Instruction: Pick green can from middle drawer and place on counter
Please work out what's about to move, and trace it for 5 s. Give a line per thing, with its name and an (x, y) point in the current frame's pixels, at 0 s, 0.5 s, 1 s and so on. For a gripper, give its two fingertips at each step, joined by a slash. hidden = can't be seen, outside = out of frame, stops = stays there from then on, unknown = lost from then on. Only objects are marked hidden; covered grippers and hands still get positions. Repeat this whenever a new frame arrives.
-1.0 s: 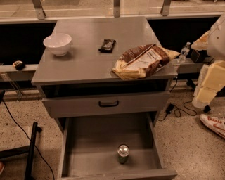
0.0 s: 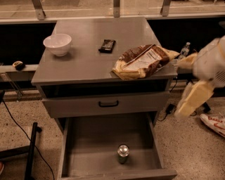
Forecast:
green can: (123, 154) (123, 154) (123, 154) (123, 154) (123, 154) (123, 154) (123, 154) (123, 154) (123, 153) (121, 150) (119, 144)
robot gripper with yellow fingers: (177, 63)/(178, 116) (164, 78)/(163, 130) (150, 92)/(148, 144) (146, 100)/(141, 147) (142, 109)/(137, 152) (136, 118)/(133, 159) (133, 130)/(130, 169) (126, 135)/(124, 167) (120, 143)/(118, 161) (118, 141)/(116, 157) (115, 136)/(114, 153)

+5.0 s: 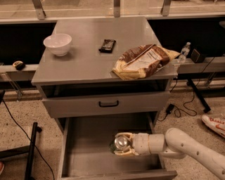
green can: (119, 144) (113, 133) (113, 113) (114, 90) (116, 67) (116, 61) (107, 65) (96, 66) (90, 63) (79, 53) (78, 51)
brown and yellow chip bag: (144, 62) (144, 62) (144, 61) (146, 61) (147, 60) (149, 58) (150, 57) (150, 57) (146, 57) stops
robot gripper with yellow fingers: (115, 136)/(114, 153) (108, 123)/(109, 143) (107, 102)/(108, 123) (110, 78)/(111, 98) (112, 54)/(113, 73) (112, 49)/(113, 68) (104, 54)/(103, 71) (94, 56)/(92, 70) (88, 54)/(85, 68) (75, 45)/(73, 57) (74, 42)/(71, 53)

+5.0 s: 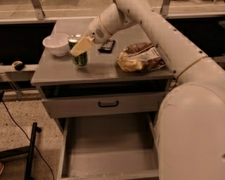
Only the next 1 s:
green can: (78, 51) (78, 55) (78, 56)
robot gripper with yellow fingers: (74, 42)/(71, 53) (75, 46)/(72, 60) (76, 45)/(71, 64)

